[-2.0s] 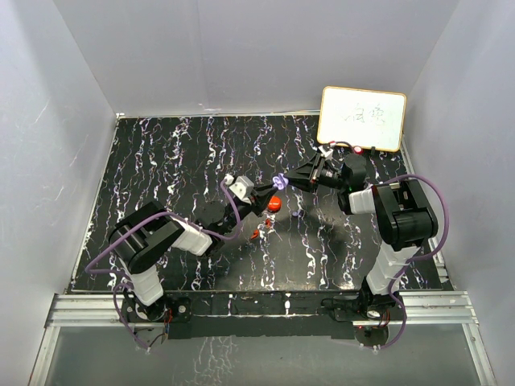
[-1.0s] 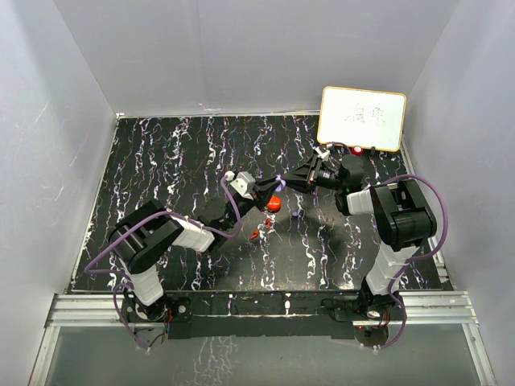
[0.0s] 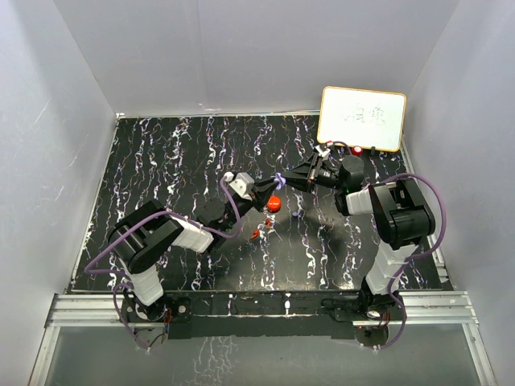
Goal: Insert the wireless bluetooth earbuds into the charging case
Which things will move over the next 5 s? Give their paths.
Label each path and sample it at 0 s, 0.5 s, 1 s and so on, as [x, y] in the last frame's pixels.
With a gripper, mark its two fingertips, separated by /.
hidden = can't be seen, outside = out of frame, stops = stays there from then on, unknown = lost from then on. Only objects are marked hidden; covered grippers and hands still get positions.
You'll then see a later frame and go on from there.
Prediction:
purple charging case: [278, 181] [278, 179] [278, 179] [278, 179] [278, 179] [279, 179] [287, 180] [307, 173] [316, 171] stops
robot's left gripper: [277, 179]/[279, 181] [276, 178]/[278, 180] [276, 178]/[278, 179] [275, 178]/[277, 180] [274, 178]/[278, 181] [256, 169]/[266, 175] [242, 167]/[267, 179] [266, 195]/[289, 210] [276, 211]/[296, 225] [286, 210]/[302, 221] [283, 212]/[296, 221]
robot's right gripper: [281, 175]/[281, 178] [281, 174]/[281, 177] [281, 173]/[281, 176] [281, 173]/[281, 176] [281, 173]/[281, 176] [281, 173]/[281, 176] [290, 175]/[291, 178] [310, 168]/[311, 171] [320, 165]/[321, 168] stops

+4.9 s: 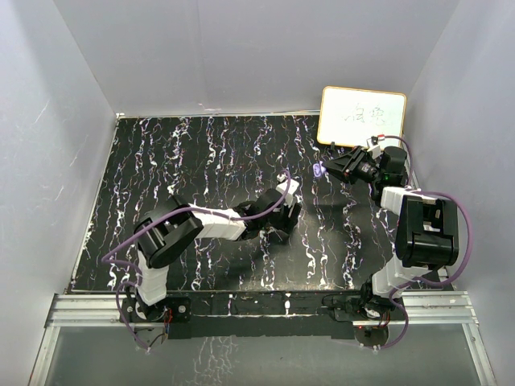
robot's left gripper: [282, 213]/[297, 221] [283, 210]/[295, 218] [282, 207]/[293, 215] [283, 203]/[294, 210] [280, 200]/[290, 205] [287, 204]/[295, 209] [289, 201]/[297, 206] stops

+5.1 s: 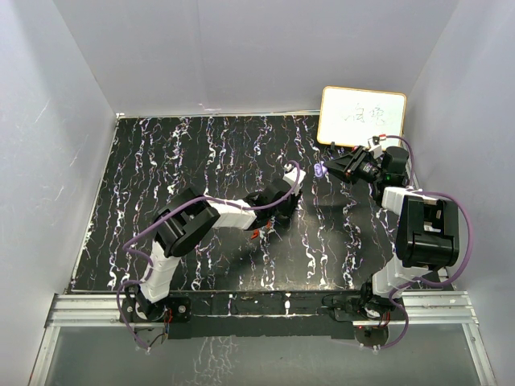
purple charging case: [320, 170] [320, 170] [310, 175] [300, 181] [297, 180] [302, 177] [304, 173] [303, 172] [299, 173] [296, 177] [296, 180]
robot's left gripper: [293, 202]/[297, 205] [292, 201]/[295, 203] [287, 176]/[290, 178] [281, 172]/[284, 174] [283, 173]/[286, 176] [287, 162]/[290, 165] [289, 169]/[291, 172] [288, 168]/[291, 171] [284, 169]/[287, 171] [256, 187]/[259, 189] [239, 199]/[242, 201]
robot's right gripper: [324, 164]/[325, 166] [324, 164]/[325, 166] [316, 168]/[317, 171] [301, 174]/[302, 177] [299, 176]/[301, 178] [300, 175]/[301, 177] [300, 168]/[302, 171] [299, 168]/[301, 171] [300, 168]/[302, 171] [300, 171]/[302, 173] [298, 175]/[300, 177]

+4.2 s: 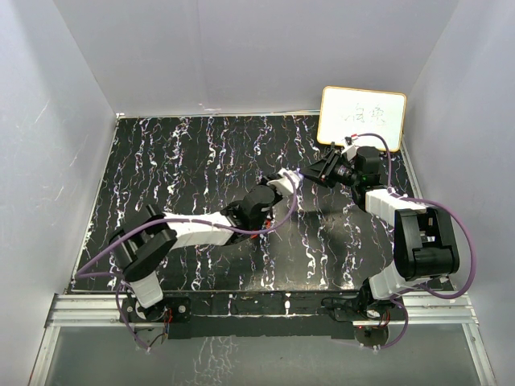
purple charging case: [297, 175] [296, 178] [295, 182] [295, 185] stops
robot's left gripper: [268, 179]/[271, 182] [244, 194]/[248, 196] [235, 203]/[238, 204] [231, 206]/[235, 208] [232, 208]/[236, 210] [232, 206]/[235, 208] [229, 207]/[234, 210] [225, 203]/[234, 209] [226, 197]/[238, 201] [222, 211]/[233, 209] [223, 209]/[234, 206]

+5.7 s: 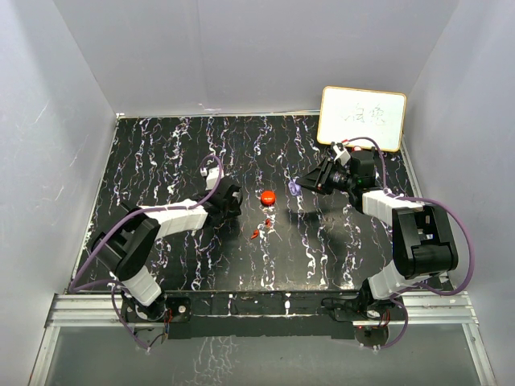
robot's left gripper: [224, 211]/[234, 208] [231, 209]/[241, 206] [235, 200]/[244, 197] [229, 208]/[241, 205] [232, 213]/[244, 211] [235, 211]/[246, 211] [238, 211]/[242, 211] [234, 211]/[238, 211] [220, 204]/[224, 205] [216, 207]/[219, 209] [212, 208]/[214, 210]

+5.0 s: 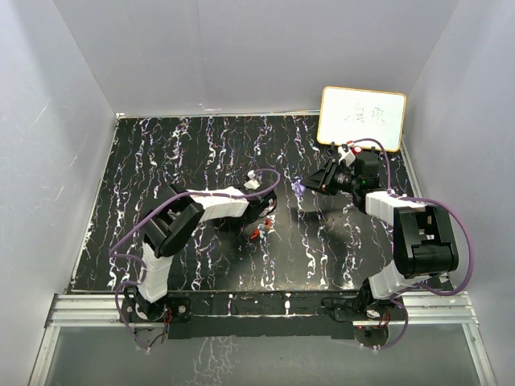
purple charging case: [299, 187] [299, 187] [299, 187] [299, 187] [299, 187] [299, 187] [299, 187] [298, 188] [296, 189] [290, 193] [287, 195]
robot's left gripper: [212, 208]/[214, 210] [210, 209]/[212, 211] [208, 210]/[211, 212] [208, 210]/[210, 212] [208, 209]/[211, 212] [210, 207]/[215, 211] [200, 191]/[226, 197] [199, 198]/[228, 197] [203, 205]/[229, 203] [206, 208]/[227, 206] [207, 214]/[220, 212]
robot's right gripper: [301, 182]/[303, 184] [302, 182]/[304, 184] [302, 182]/[304, 184] [302, 182]/[304, 184] [302, 182]/[304, 184] [302, 182]/[304, 184] [302, 182]/[304, 184] [302, 182]/[304, 184] [299, 182]/[300, 184] [292, 187]/[294, 189] [289, 188]/[290, 190]

